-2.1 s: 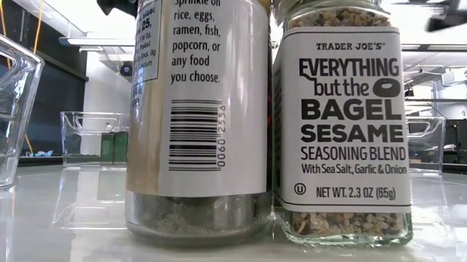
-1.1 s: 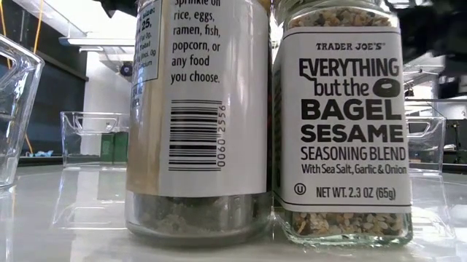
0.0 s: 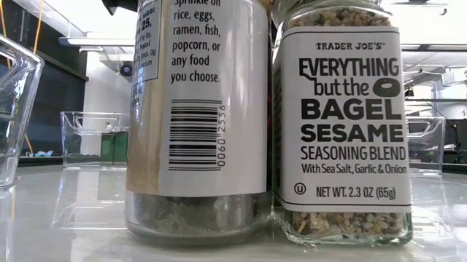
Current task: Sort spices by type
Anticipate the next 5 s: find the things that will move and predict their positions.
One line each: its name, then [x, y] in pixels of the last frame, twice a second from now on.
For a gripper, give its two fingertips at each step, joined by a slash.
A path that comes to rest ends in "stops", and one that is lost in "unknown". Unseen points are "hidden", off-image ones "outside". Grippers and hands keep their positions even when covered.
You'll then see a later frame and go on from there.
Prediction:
robot's left gripper: [217, 8]/[217, 8] [206, 17]/[205, 14] [232, 86]/[219, 84] [244, 104]/[227, 106] [240, 117]/[221, 121] [245, 118]/[228, 122] [239, 132]/[229, 133] [215, 85]/[215, 83] [149, 87]/[155, 86] [147, 120]/[154, 119] [144, 124]/[153, 124]
robot's right gripper: [244, 120]/[244, 120] [290, 71]/[290, 71] [315, 53]/[315, 53] [315, 55]/[315, 55] [316, 56]/[316, 56] [316, 56]/[316, 56] [316, 56]/[316, 56] [314, 57]/[314, 57] [310, 60]/[310, 60] stops

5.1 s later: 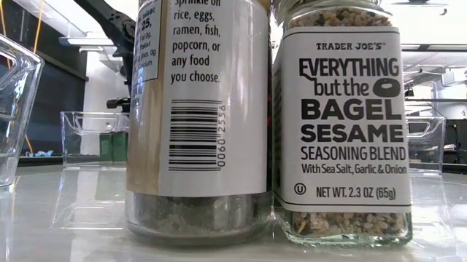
robot's left gripper: [143, 124]/[154, 124] [156, 106]/[168, 104] [178, 90]/[179, 89] [233, 36]/[233, 36] outside outside [247, 13]/[247, 13] [249, 54]/[249, 54] [228, 96]/[228, 96] [152, 102]/[152, 102] [162, 57]/[162, 56]
robot's right gripper: [309, 59]/[309, 59] [309, 59]/[309, 59] [309, 59]/[309, 59] [312, 39]/[312, 39] [395, 2]/[395, 2] outside outside outside outside [408, 4]/[408, 4] [403, 5]/[403, 5]

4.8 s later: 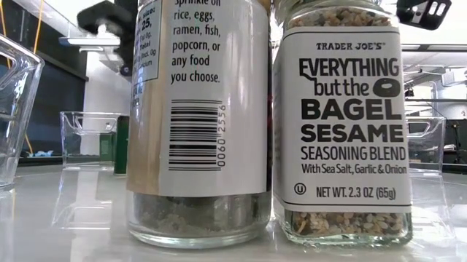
green spice tin with barcode: [129, 146] [129, 146] [129, 146] [129, 146] [124, 143] [114, 138] [105, 133] [100, 136] [100, 139] [101, 146] [101, 146]
robot's left gripper: [157, 76]/[157, 76] [136, 90]/[138, 86] [141, 103]/[151, 90] [129, 138]/[139, 137] [142, 103]/[144, 100] [108, 70]/[114, 70] [98, 110]/[105, 112] [93, 124]/[105, 127] [96, 120]/[108, 123] [113, 105]/[129, 107] [187, 72]/[198, 60]
robot's right gripper: [403, 5]/[403, 5] [397, 8]/[397, 8] [397, 8]/[397, 8] [397, 8]/[397, 8] [393, 9]/[393, 9] [390, 11]/[390, 11] [390, 11]/[390, 11] [389, 8]/[389, 8] [389, 8]/[389, 8] [389, 9]/[389, 9] outside

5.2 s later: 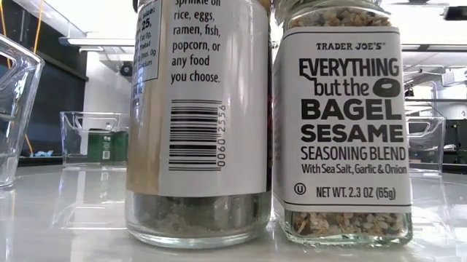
robot's left gripper: [197, 41]/[205, 18] outside outside outside outside outside outside outside [251, 47]/[255, 34] [247, 110]/[245, 106] [246, 126]/[242, 123]
robot's right gripper: outside outside outside outside [411, 115]/[411, 115] [260, 125]/[260, 125] [212, 78]/[212, 78] [324, 46]/[324, 46] [376, 49]/[376, 49] [371, 63]/[371, 63] [367, 63]/[367, 63]

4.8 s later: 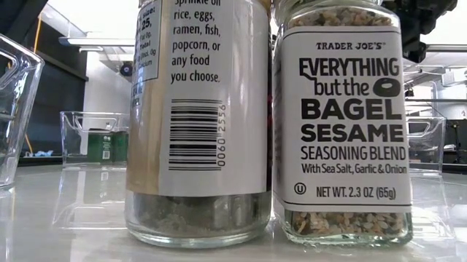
green spice tin with white lettering: hidden hidden hidden hidden [119, 125] [115, 142] [114, 148] stops
robot's left gripper: [248, 113]/[244, 107] [246, 133]/[242, 131] [231, 78]/[231, 76] [140, 74]/[145, 73] [115, 115]/[123, 115] [109, 124]/[120, 125] [112, 118]/[124, 119] [145, 107]/[146, 107] [150, 132]/[150, 132] [149, 130]/[149, 130] [152, 103]/[152, 103]

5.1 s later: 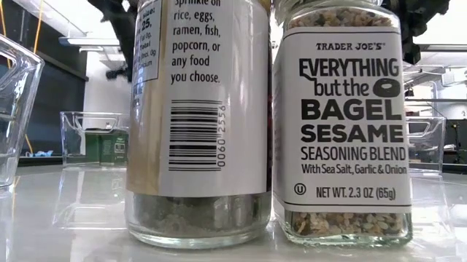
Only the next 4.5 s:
robot's left gripper: [155, 89]/[155, 89] [206, 41]/[207, 41] [216, 86]/[222, 84] [226, 107]/[225, 108] [225, 121]/[224, 123] [228, 127]/[227, 127] [212, 101]/[212, 97] outside outside outside
robot's right gripper: [360, 64]/[360, 64] [326, 34]/[326, 34] [327, 39]/[328, 41] [328, 40]/[329, 43] [330, 47]/[331, 49] [330, 48]/[331, 51] [331, 47]/[331, 50] [330, 45]/[331, 48] [322, 7]/[322, 11] [321, 0]/[321, 5]

